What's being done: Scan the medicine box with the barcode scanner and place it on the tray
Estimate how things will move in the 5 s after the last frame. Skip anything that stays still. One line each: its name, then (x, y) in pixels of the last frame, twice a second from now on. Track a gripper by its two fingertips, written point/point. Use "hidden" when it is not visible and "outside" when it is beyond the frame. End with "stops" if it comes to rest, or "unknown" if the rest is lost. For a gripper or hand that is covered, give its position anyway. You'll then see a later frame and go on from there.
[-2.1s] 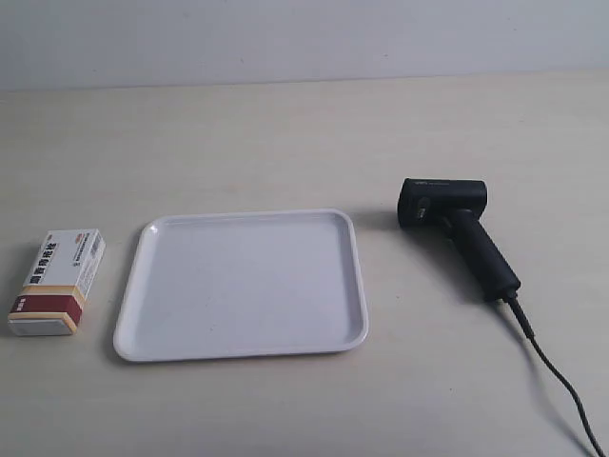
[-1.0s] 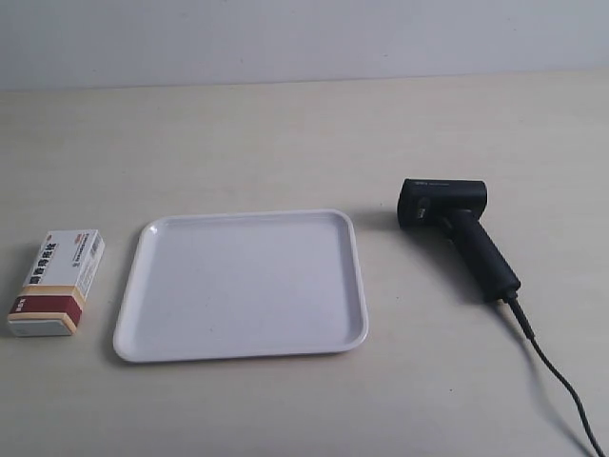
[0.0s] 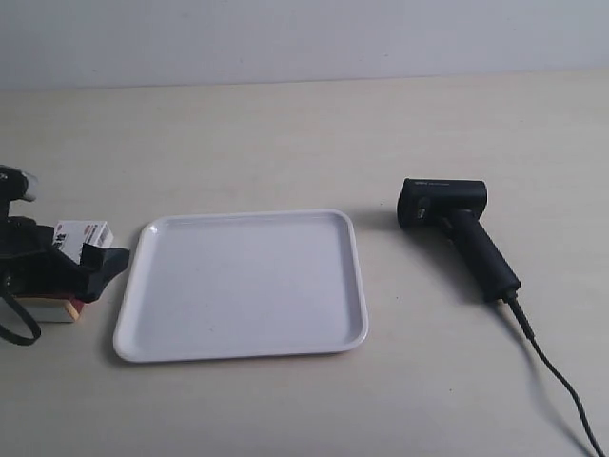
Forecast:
white and red medicine box: (64, 271) (69, 268) (68, 268) (132, 207) (200, 189) (245, 230) (242, 251) (234, 253) (226, 256) stops
black barcode scanner: (460, 235) (460, 235) (460, 235) (460, 235) (460, 235) (460, 235) (459, 233) (456, 228) (454, 224) (444, 215) (436, 211)
robot's left gripper: (54, 243)/(127, 264) (58, 234)/(114, 251) (44, 257)/(117, 279) (71, 233)/(112, 249) (231, 184)/(243, 234) (251, 202)/(258, 258) (246, 253)/(251, 303) (224, 237)/(227, 285) (228, 245)/(231, 292) (231, 237)/(236, 283) (231, 235)/(237, 280)
robot's right gripper: outside outside outside outside (553, 180)/(592, 182) (429, 222)/(507, 202) (435, 228)/(480, 210) (452, 210)/(494, 177) (449, 212)/(488, 176) (411, 228)/(446, 190) (410, 204)/(449, 165)

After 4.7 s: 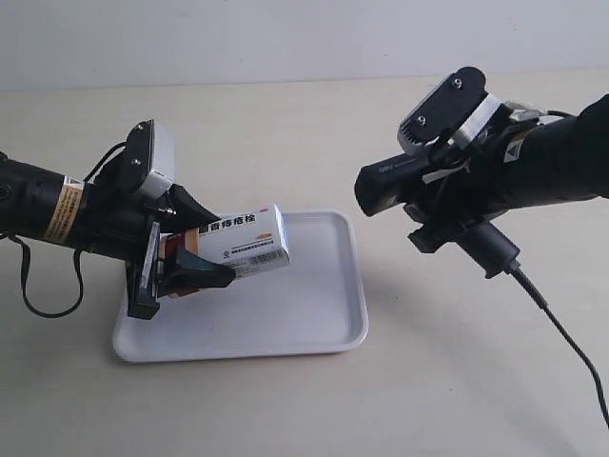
black barcode scanner: (437, 209) (435, 212) (446, 223) (457, 234) (462, 238) stops
robot's left gripper: (231, 236)/(236, 282) (231, 236)/(238, 279) (225, 246)/(243, 282) (215, 237)/(243, 295) (208, 171)/(246, 237) (132, 154)/(134, 157) outside/(1, 258) outside outside outside outside
robot's right gripper: (411, 210)/(448, 171) (410, 214)/(447, 178) (438, 236)/(482, 215) (431, 239)/(488, 221) (433, 173)/(517, 151) outside outside (607, 234)/(607, 234) stops

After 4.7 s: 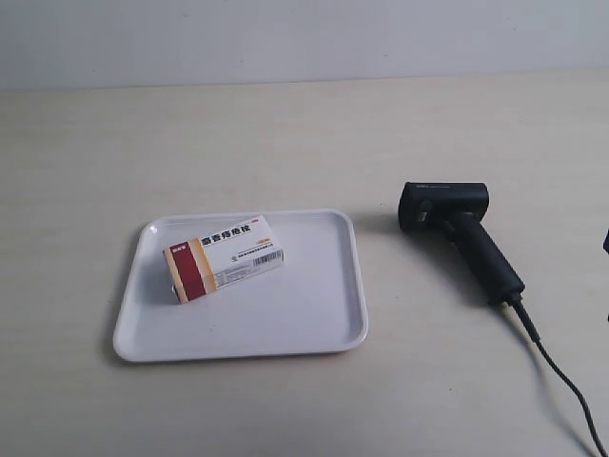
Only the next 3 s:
robot's right gripper: (607, 234)/(607, 234) outside outside outside outside stops

